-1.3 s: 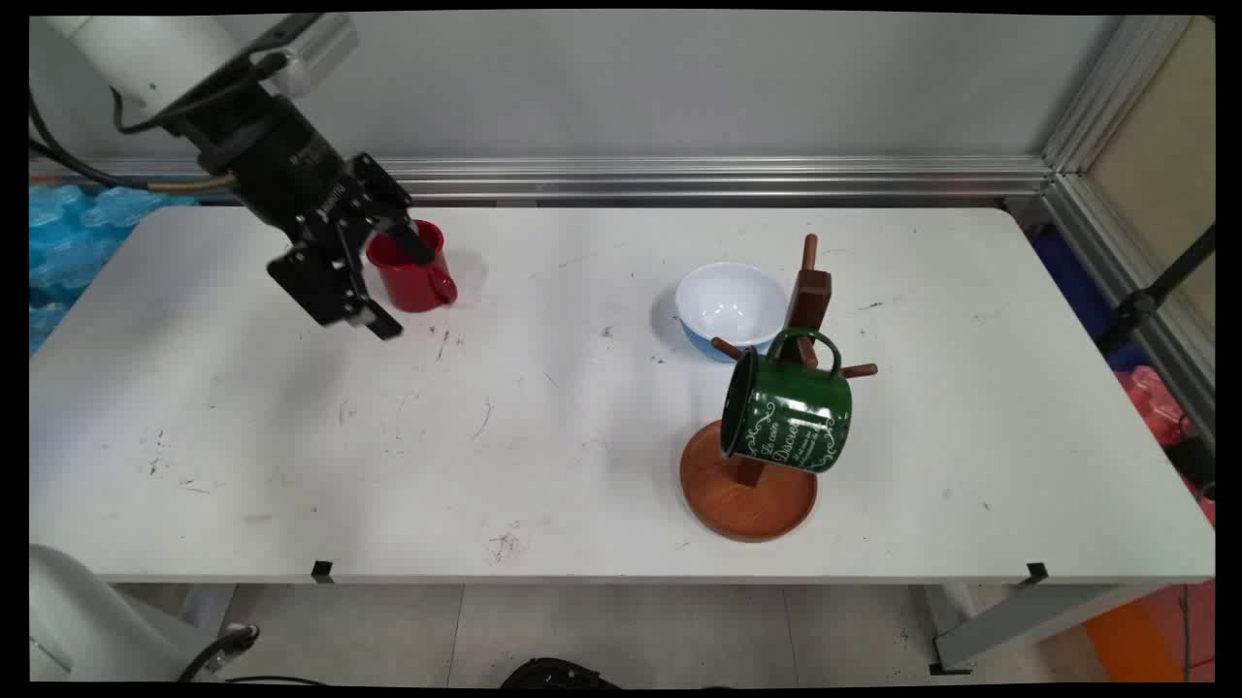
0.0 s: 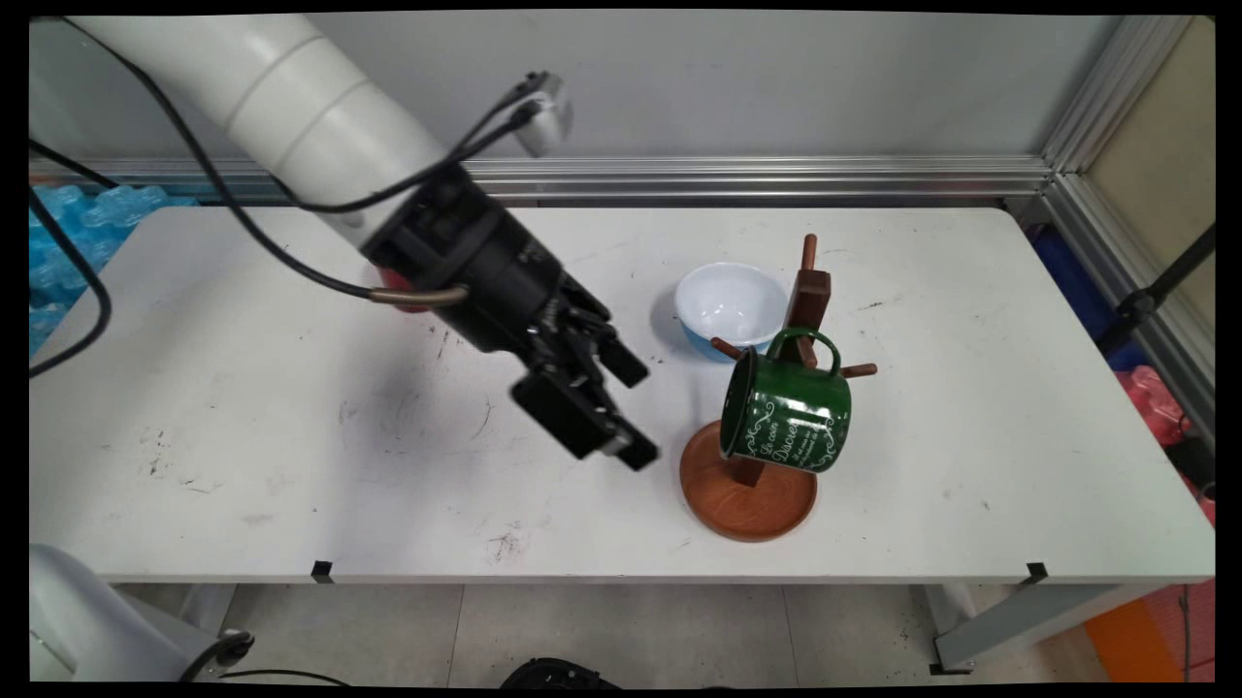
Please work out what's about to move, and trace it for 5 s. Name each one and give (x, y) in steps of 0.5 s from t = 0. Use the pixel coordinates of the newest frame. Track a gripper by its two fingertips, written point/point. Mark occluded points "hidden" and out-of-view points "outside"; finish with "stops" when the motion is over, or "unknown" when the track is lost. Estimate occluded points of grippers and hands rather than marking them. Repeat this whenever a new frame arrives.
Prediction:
green mug: (788, 407) (788, 407) (788, 407) (788, 407) (793, 409) (798, 402) (795, 391) (792, 404) (781, 420) (767, 437) (753, 453)
black robot gripper: (648, 459)/(640, 378) (723, 470)/(704, 389) (778, 476)/(753, 398) (806, 473)/(776, 401) (808, 455)/(791, 422) (802, 437)/(793, 424) (795, 426)/(787, 414) (792, 440)/(783, 427) (776, 458)/(767, 444) (756, 476)/(748, 461) (736, 494)/(728, 479)

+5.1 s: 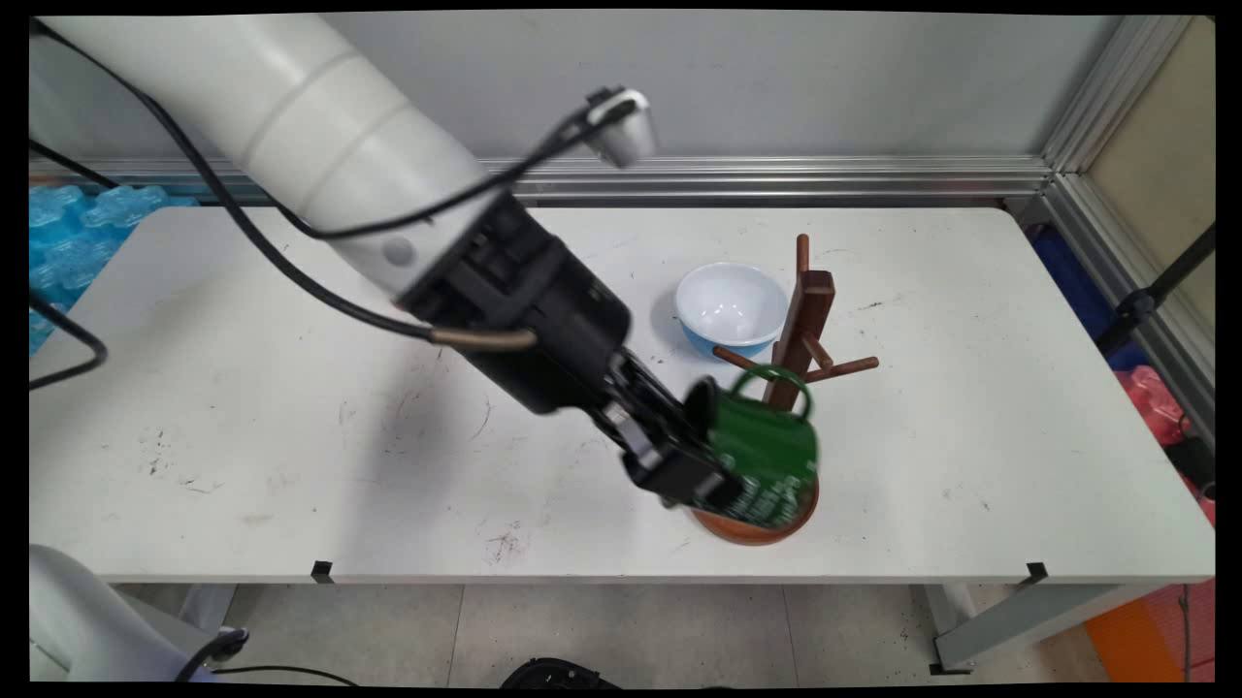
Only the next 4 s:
green mug: (751, 456) (629, 397) (526, 350) (462, 325) (409, 308) (393, 313) (382, 318) (377, 331) (386, 359)
black robot gripper: (734, 496)/(726, 481) (609, 435)/(607, 420) (504, 384)/(507, 371) (436, 355)/(442, 342) (380, 334)/(388, 323) (363, 338)/(372, 326) (351, 343)/(361, 332) (345, 355)/(357, 341) (344, 382)/(384, 343)

